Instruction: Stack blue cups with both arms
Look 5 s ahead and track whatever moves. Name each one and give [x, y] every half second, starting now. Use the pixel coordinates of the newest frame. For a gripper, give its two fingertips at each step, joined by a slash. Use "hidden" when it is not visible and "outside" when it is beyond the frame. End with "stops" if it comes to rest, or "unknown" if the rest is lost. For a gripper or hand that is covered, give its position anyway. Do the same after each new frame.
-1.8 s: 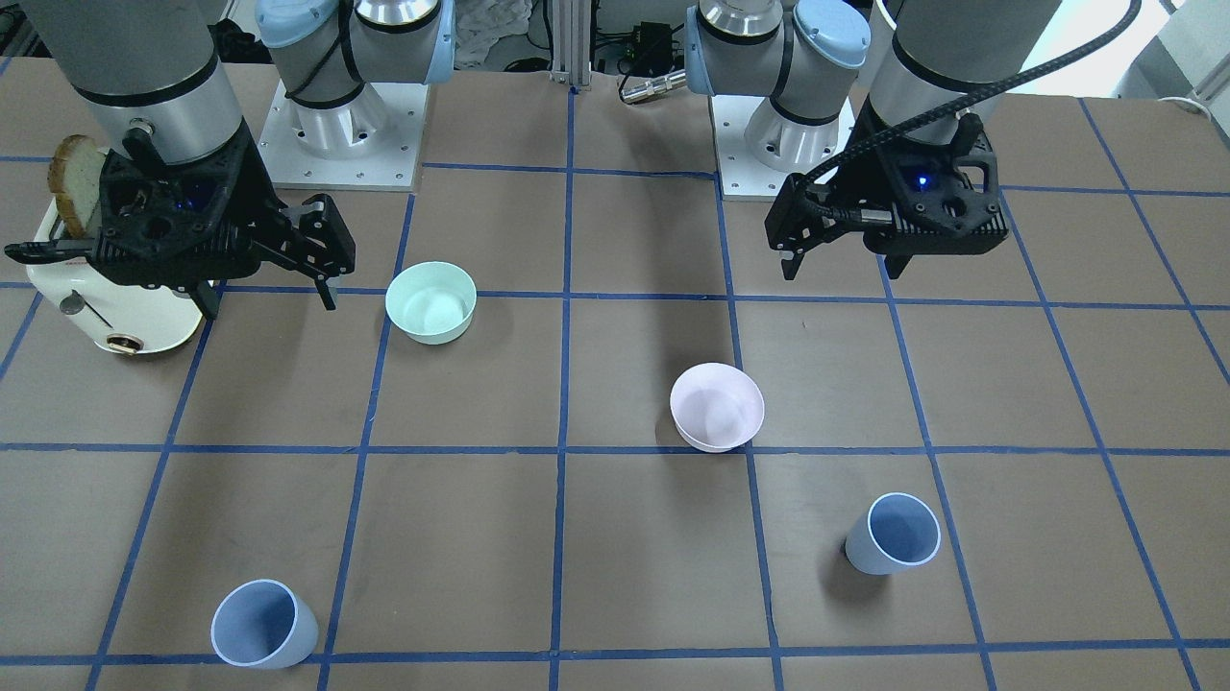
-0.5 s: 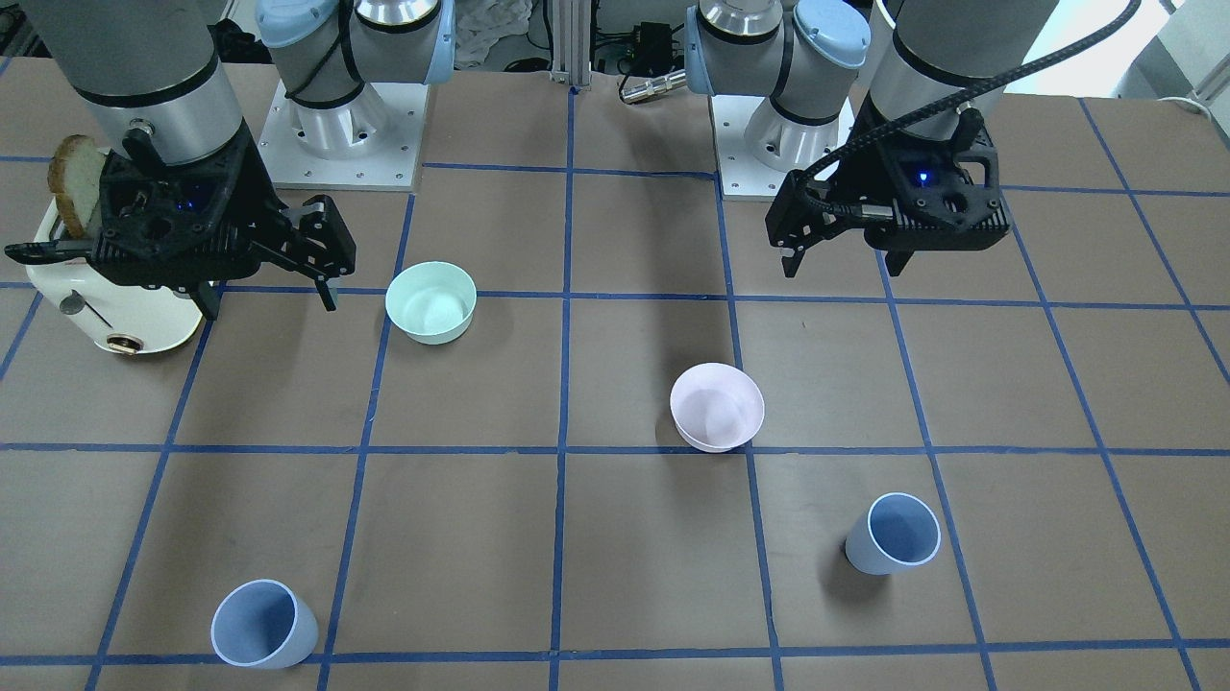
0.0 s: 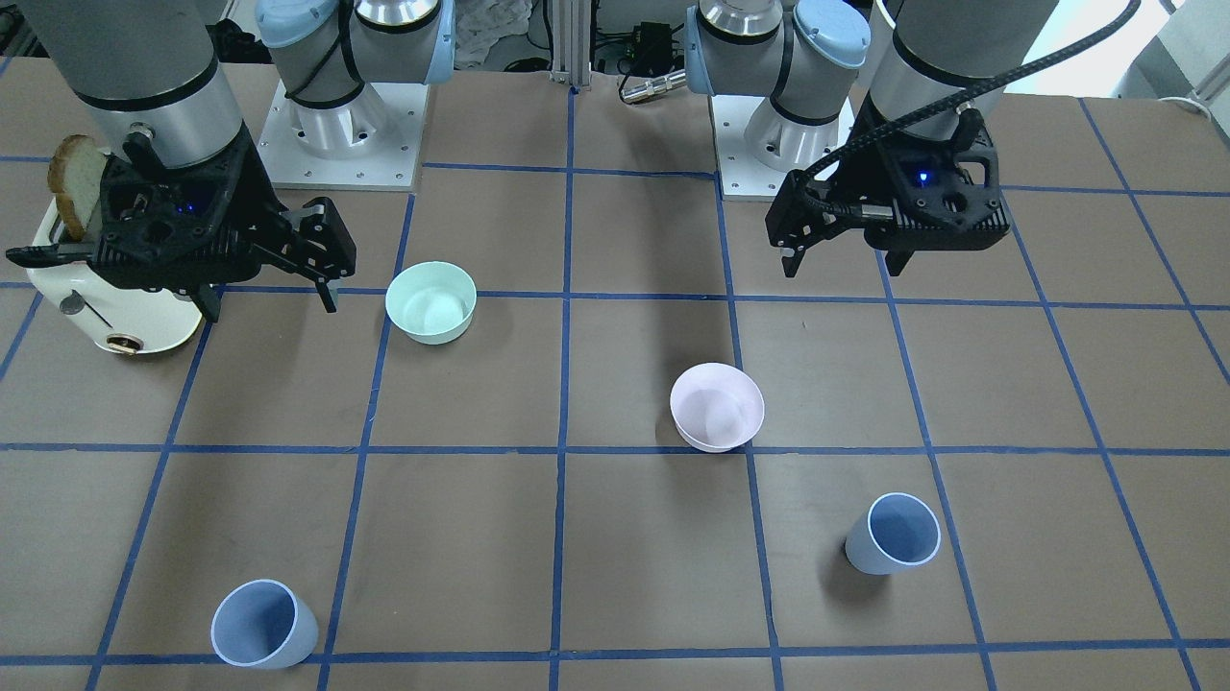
robot's left gripper: [885, 270]/[791, 271] [885, 269]/[791, 270] [885, 269]/[791, 270] [890, 290]/[795, 289] [898, 442]/[805, 426] [905, 535]/[821, 503] [899, 544]/[826, 513] [867, 535]/[856, 530] [857, 530]/[853, 528] [710, 506]/[706, 505] [561, 448]/[557, 448]
robot's right gripper: [332, 308]/[224, 317] [311, 312]/[203, 319] [299, 336]/[190, 343] [262, 439]/[143, 447] [194, 553]/[74, 562] [177, 612]/[68, 619] [208, 620]/[109, 626] [230, 616]/[138, 621] [250, 608]/[162, 613] [265, 611]/[179, 615] [268, 609]/[189, 613]

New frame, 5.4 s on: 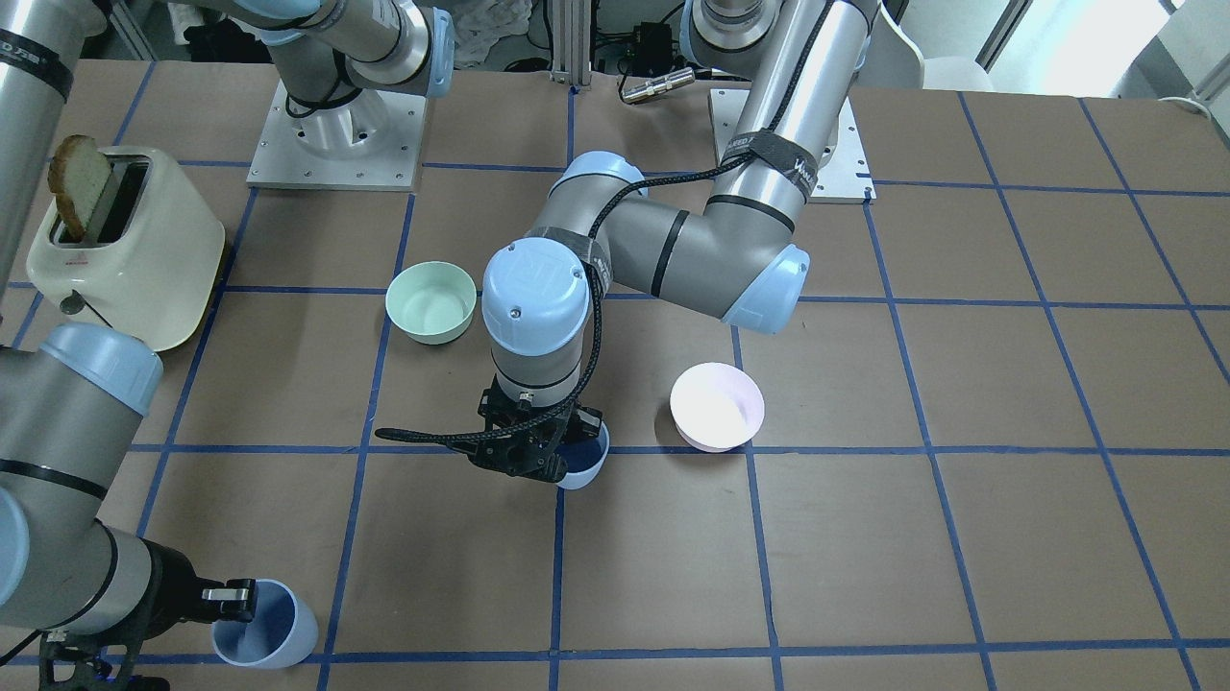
blue cup: [263, 624] [268, 614] [272, 605] [377, 532] [508, 443] [561, 411] [572, 409] [572, 415] [572, 420] stops
robot's left gripper: [543, 445]/[539, 444] [560, 432]/[514, 423] [673, 325]/[578, 317] [798, 215]/[703, 219] [861, 275]/[765, 274] [886, 287]/[790, 287] stops
robot's right gripper: [259, 610]/[205, 613] [241, 612]/[230, 613] [232, 613]/[227, 614] [324, 547]/[319, 547] [470, 432]/[465, 431] [531, 394]/[527, 393] [538, 397]/[534, 396] [538, 397]/[534, 396] [544, 406]/[539, 405] [553, 416]/[514, 408] [406, 435]/[311, 431]

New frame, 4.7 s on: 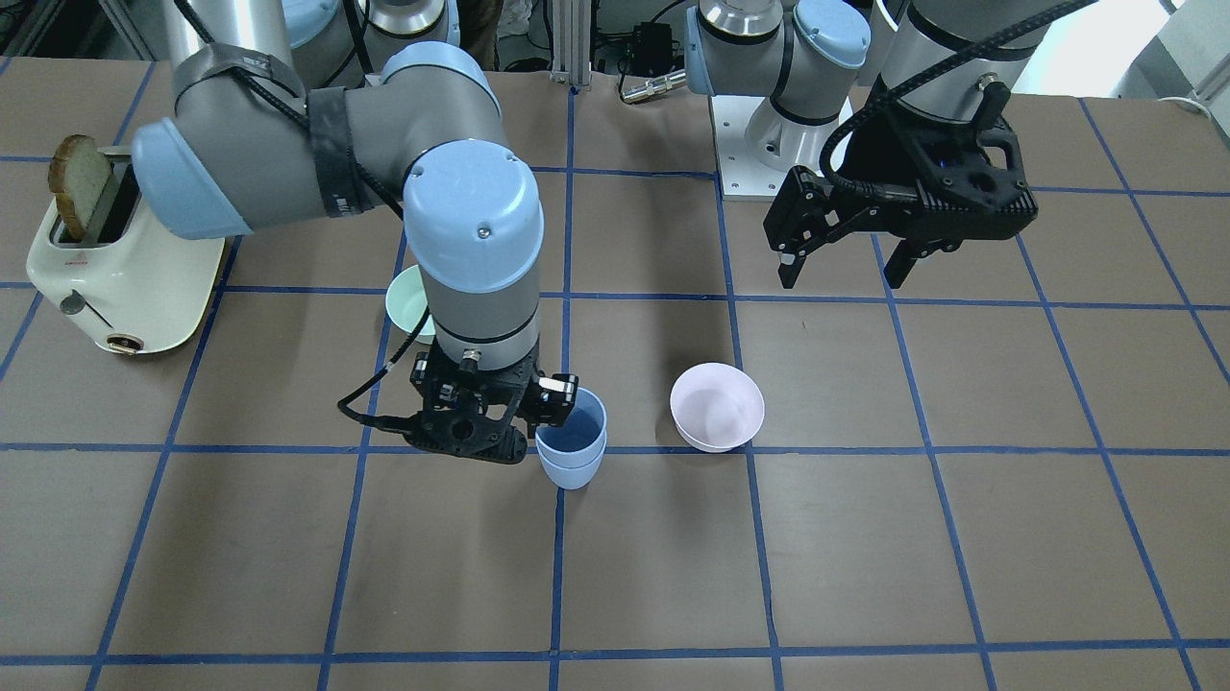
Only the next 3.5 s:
robot's right gripper: [525, 428]/[472, 420] [326, 408]/[218, 408] [295, 304]/[183, 311] [316, 297]/[208, 309] stops

